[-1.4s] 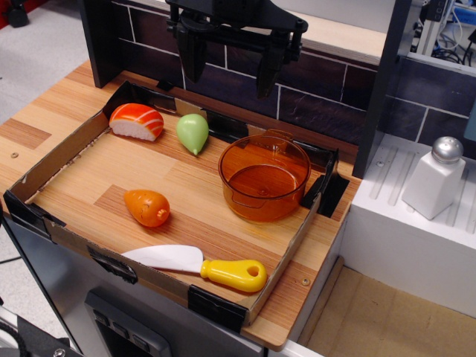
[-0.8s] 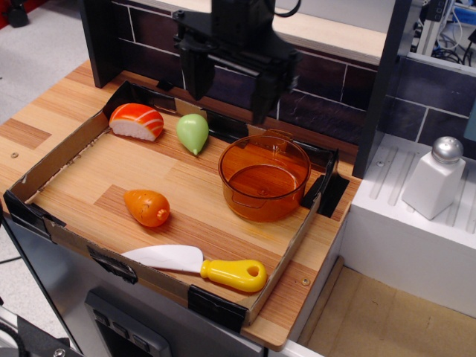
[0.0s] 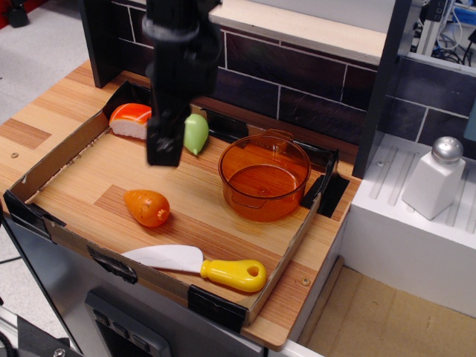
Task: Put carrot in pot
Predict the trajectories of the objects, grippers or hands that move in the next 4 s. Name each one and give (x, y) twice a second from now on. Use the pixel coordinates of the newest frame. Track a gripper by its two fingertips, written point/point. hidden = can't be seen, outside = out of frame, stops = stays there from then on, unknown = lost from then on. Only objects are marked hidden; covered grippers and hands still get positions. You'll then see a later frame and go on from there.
orange toy carrot: (147, 208) (147, 208) (147, 208) (148, 207) (162, 177) (197, 125) (251, 146) (272, 172) (284, 175)
black robot gripper: (164, 166)/(195, 125) (128, 212)/(174, 178) (125, 227)/(176, 195) (135, 239)/(179, 207) (161, 208)/(189, 183) (203, 158)/(222, 135) (265, 177)/(278, 152) (261, 166)/(281, 132) (253, 77)/(271, 46)

